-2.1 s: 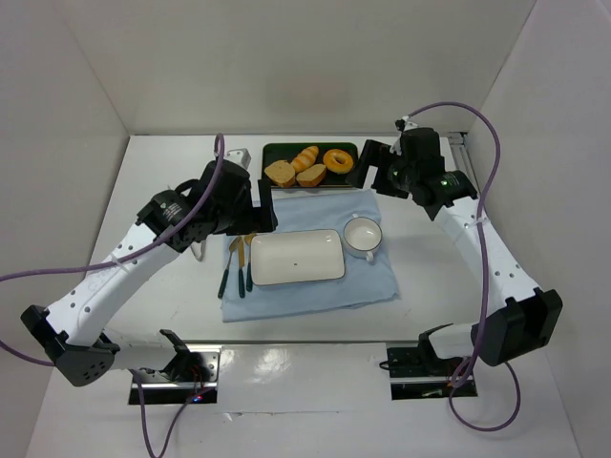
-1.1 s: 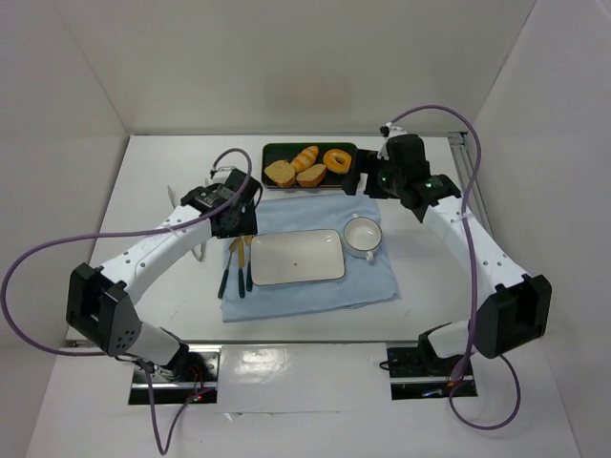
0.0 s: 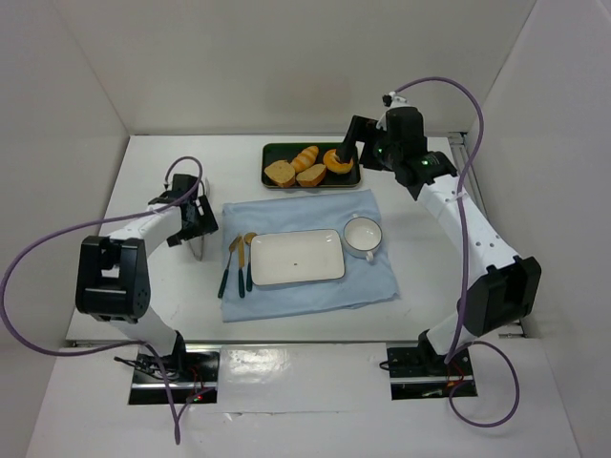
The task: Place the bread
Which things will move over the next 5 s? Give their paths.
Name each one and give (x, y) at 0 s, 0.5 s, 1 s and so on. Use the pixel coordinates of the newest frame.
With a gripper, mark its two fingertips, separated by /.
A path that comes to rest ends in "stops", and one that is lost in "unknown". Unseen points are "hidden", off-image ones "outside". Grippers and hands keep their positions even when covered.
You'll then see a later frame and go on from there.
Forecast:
metal tongs: (192, 219) (192, 217) (191, 213) (192, 214) (232, 205) (263, 196) (270, 197) (276, 200) (277, 200) hidden hidden
robot's left gripper: (182, 242)/(209, 232) (183, 236)/(208, 226) (184, 225)/(207, 216) (185, 225)/(201, 218) (224, 206)/(241, 202) (250, 199)/(271, 199) (254, 203)/(276, 210) (255, 202)/(275, 212) (262, 201)/(280, 212) (263, 201)/(281, 213) (267, 201)/(279, 210)
robot's right gripper: (338, 151)/(369, 157) (342, 148)/(373, 154) (349, 147)/(382, 153) (352, 144)/(385, 150) (349, 152)/(380, 159) (341, 161)/(371, 167) (345, 163)/(373, 172) (349, 163)/(376, 172) (353, 162)/(380, 172) stops

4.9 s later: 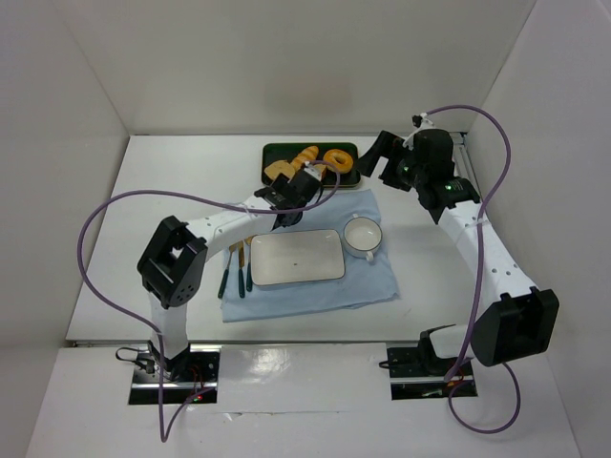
large bread slice: (280, 173) (278, 168) (269, 157) (297, 203) (291, 234) hidden (276, 254) (279, 256) (281, 258) stops
metal tongs: hidden (278, 198) (257, 195) (270, 238) (262, 265) (256, 278) (259, 284) (260, 289) (257, 284) (241, 261) (219, 233)
robot's left gripper: (267, 201)/(281, 211) (268, 200)/(275, 204) (253, 193)/(262, 197) (265, 243)/(276, 247) (257, 271)/(267, 275) (240, 274)/(249, 279) (253, 290)/(261, 297) (249, 301)/(263, 313) (251, 292)/(264, 301) (224, 260)/(240, 262) (213, 226)/(225, 221)
robot's right gripper: (355, 163)/(382, 174) (355, 165)/(381, 176) (354, 165)/(380, 176) (352, 147)/(378, 158) (356, 144)/(383, 155) (360, 146)/(388, 157) (360, 147)/(387, 158) (359, 147)/(386, 158) (359, 146)/(385, 158) (356, 147)/(382, 159) (354, 148)/(380, 160)

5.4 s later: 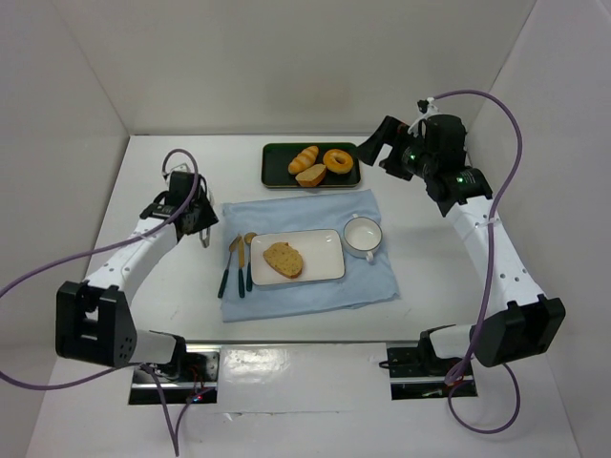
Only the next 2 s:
robot's left gripper: (202, 224)/(214, 218) (194, 218)/(206, 214) (192, 233)/(204, 230) (186, 230)/(204, 226) (183, 233)/(209, 227)
robot's right gripper: (354, 151)/(380, 162) (356, 150)/(382, 161) (362, 148)/(388, 159) (369, 144)/(395, 156) (370, 147)/(396, 159)

